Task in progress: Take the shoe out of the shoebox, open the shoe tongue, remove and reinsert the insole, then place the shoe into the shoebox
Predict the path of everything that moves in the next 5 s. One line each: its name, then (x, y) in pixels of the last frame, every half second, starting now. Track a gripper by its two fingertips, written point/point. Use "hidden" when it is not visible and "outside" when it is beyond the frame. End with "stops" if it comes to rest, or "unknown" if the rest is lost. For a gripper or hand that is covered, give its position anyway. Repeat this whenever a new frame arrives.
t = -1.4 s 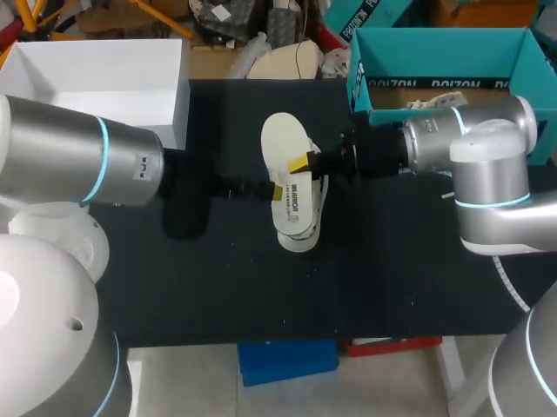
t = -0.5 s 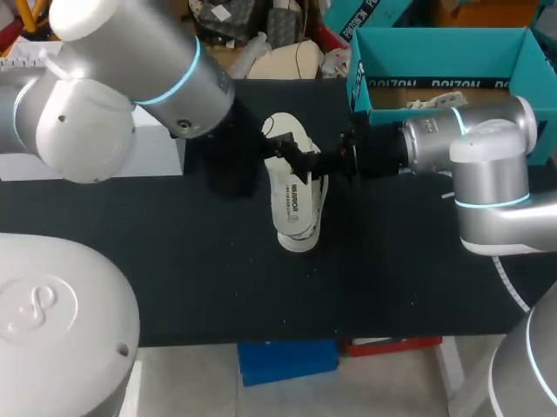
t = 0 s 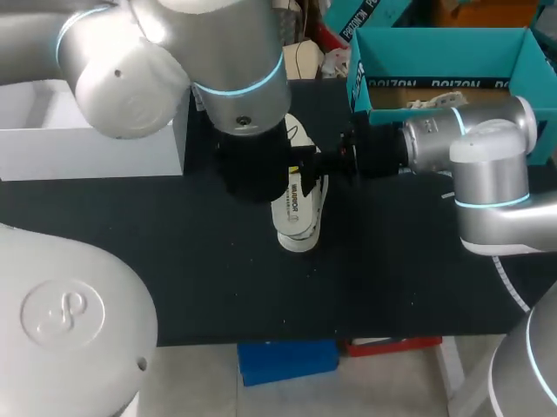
robot's left gripper: (305, 193)/(251, 198) (306, 193)/(253, 194) (310, 167)/(259, 169) (305, 129)/(256, 133) (303, 104)/(257, 110) (307, 120)/(259, 126) (313, 155)/(262, 161) (318, 175)/(268, 184) (296, 176)/(248, 190) (298, 177)/(253, 195) (282, 175)/(244, 198)

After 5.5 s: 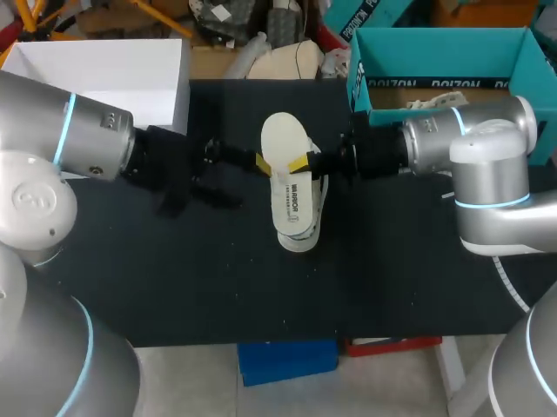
white insole: (288, 173) (288, 173) (288, 173) (288, 173) (288, 173) (289, 174) (284, 194) (268, 223) (259, 231) (257, 241) (256, 251)
robot's left gripper: (270, 174)/(246, 201) (249, 178)/(242, 210) (245, 191)/(247, 218) (272, 192)/(272, 204) (288, 183)/(288, 189) (294, 183)/(294, 185) (292, 201)/(292, 203) (265, 240)/(264, 241) (262, 244)/(261, 246) (250, 270)/(249, 272) (255, 263)/(253, 265)
robot's right gripper: (288, 170)/(288, 171) (288, 170)/(288, 171) (288, 170)/(288, 171) (288, 170)/(288, 171) (288, 170)/(288, 171) (289, 169)/(289, 171) (298, 168)/(305, 180) (315, 184)/(338, 192) (316, 187)/(341, 193) (322, 216)/(353, 214) (332, 227)/(363, 224)

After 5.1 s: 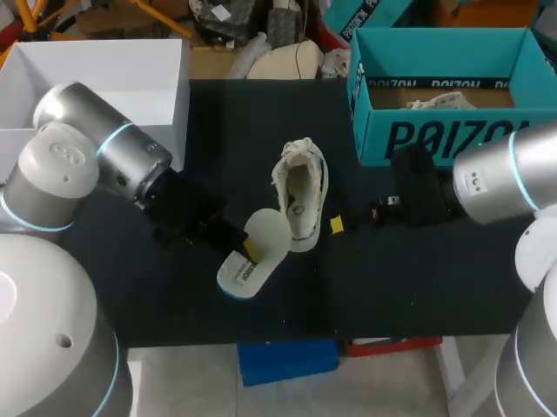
white insole: (256, 253) (275, 240) (288, 222) (297, 207) (298, 205) (299, 202) (299, 199) stops
robot's left gripper: (256, 261)/(254, 263) (274, 247)/(272, 249) (288, 230)/(286, 231) (299, 212)/(298, 214) (311, 208)/(292, 221) (287, 232)/(282, 235) (286, 224)/(285, 225) (296, 212)/(294, 213) (297, 219)/(295, 220) (312, 220)/(297, 227) (312, 207)/(277, 228)

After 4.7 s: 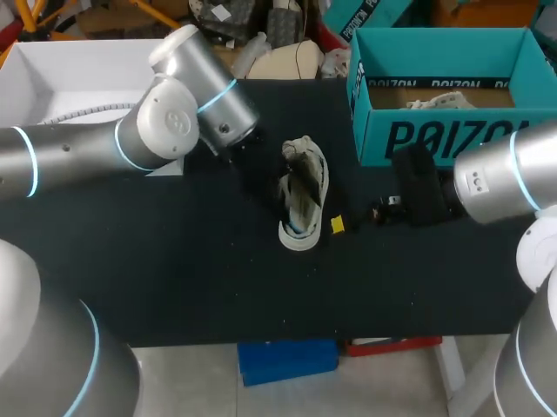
robot's left gripper: (317, 209)/(292, 224) (311, 207)/(276, 228) (311, 208)/(276, 229) (315, 205)/(279, 224) (297, 207)/(282, 210) (293, 214)/(293, 214) (301, 221)/(301, 221) (309, 219)/(309, 219) (293, 164)/(293, 164) (293, 139)/(293, 139) (310, 164)/(310, 164)

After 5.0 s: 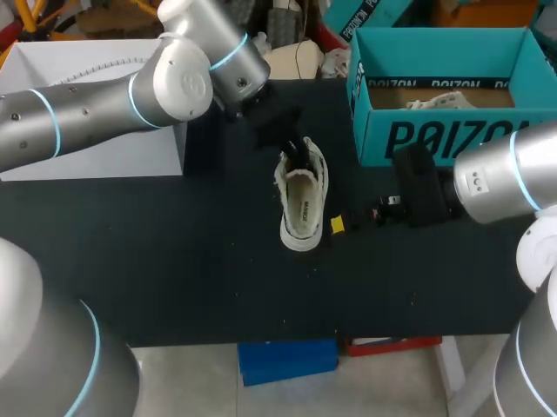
robot's left gripper: (310, 164)/(310, 164) (305, 182)/(305, 182) (296, 176)/(296, 176) (296, 177)/(296, 177) (301, 190)/(301, 190) (293, 163)/(293, 163) (281, 167)/(271, 171) (298, 166)/(259, 182) (271, 151)/(238, 178) (209, 156)/(186, 189) (174, 159)/(163, 197)

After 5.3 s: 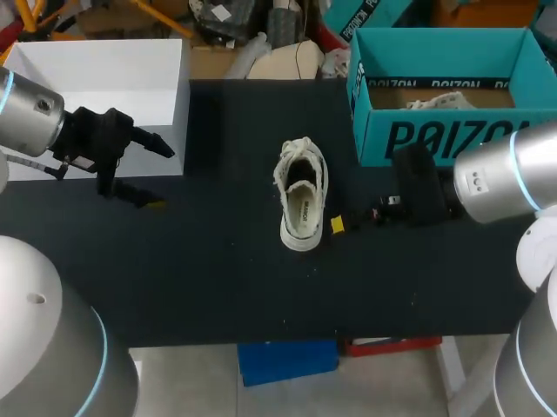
white insole: (302, 198) (302, 198) (302, 198) (302, 198) (302, 198) (302, 198) (302, 198) (303, 198) (310, 196) (321, 156) (328, 131)
white canvas shoe: (302, 194) (302, 194) (302, 194) (302, 194) (302, 194) (302, 194) (302, 194) (303, 194) (307, 192) (314, 151) (316, 126)
robot's right gripper: (333, 227)/(364, 224) (335, 216)/(368, 210) (307, 189)/(348, 185) (297, 184)/(341, 177) (302, 186)/(336, 181) (311, 181)/(335, 178) (311, 183)/(330, 180) (314, 195)/(332, 193) (328, 195)/(328, 195) (333, 145)/(333, 145) (333, 105)/(333, 104)

